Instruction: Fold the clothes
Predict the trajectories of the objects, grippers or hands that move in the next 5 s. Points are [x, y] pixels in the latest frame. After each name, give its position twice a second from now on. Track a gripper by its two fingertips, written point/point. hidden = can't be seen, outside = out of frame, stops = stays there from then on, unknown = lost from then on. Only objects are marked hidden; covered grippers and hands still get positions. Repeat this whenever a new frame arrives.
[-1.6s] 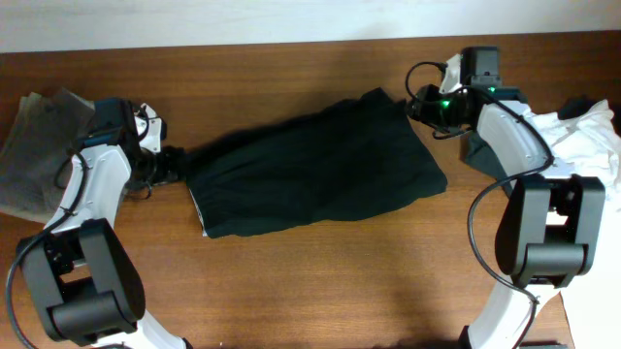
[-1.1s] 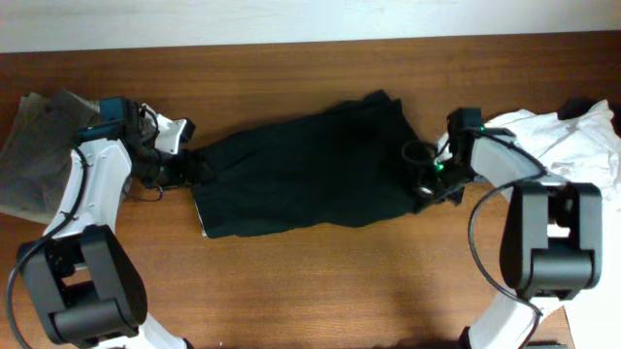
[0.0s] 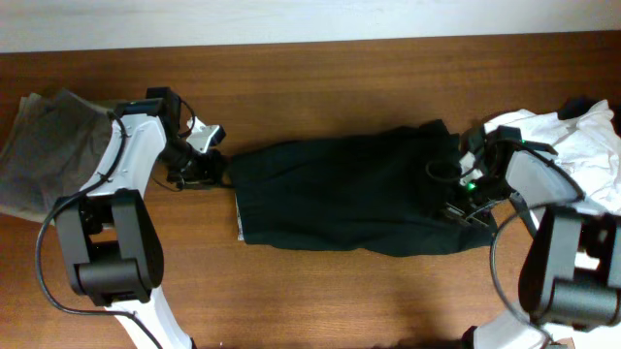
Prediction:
black shorts: [360, 192] [366, 190] [373, 189] [363, 186] [329, 180] [305, 175] [297, 170] [320, 177] stops
robot's left gripper: [212, 188]/[231, 187] [260, 205]/[278, 200] [260, 197]/[276, 185] [282, 204]/[282, 203] [255, 142]/[255, 142] [300, 157]/[335, 159] [251, 172]/[251, 172] [242, 131]/[252, 129] [249, 184]/[271, 179] [273, 228]/[297, 208] [275, 224]/[294, 198]
robot's right gripper: [434, 219]/[436, 220] [413, 213]/[413, 213] [411, 221]/[411, 222] [410, 228]/[410, 228] [423, 197]/[423, 197] [415, 186]/[416, 187] [316, 187]/[318, 187] [330, 219]/[333, 220] [375, 186]/[379, 187] [374, 193]/[378, 194] [374, 194]/[378, 195]

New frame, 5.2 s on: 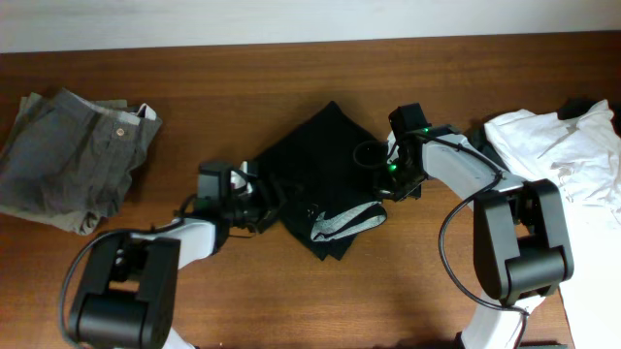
black shorts: [323, 179] [209, 146] [94, 113] [87, 128] [81, 142] stops
robot's left gripper: [284, 211]/[301, 189] [303, 165]/[304, 165] [92, 101]/[92, 101] [42, 182]/[43, 156] [27, 150]/[28, 150] [77, 168]/[98, 157] [157, 162]/[213, 185] [156, 162]/[212, 186] [156, 163]/[213, 186] [156, 163]/[213, 186] [147, 135]/[208, 160]
robot's right gripper: [374, 194]/[378, 195] [380, 182]/[385, 182] [385, 171]/[390, 172] [387, 178]/[392, 178] [386, 174]/[391, 175] [393, 146]/[399, 146] [410, 145]/[466, 126] [443, 154]/[511, 127] [437, 227]/[491, 217] [434, 220]/[484, 215] [435, 220]/[484, 215]

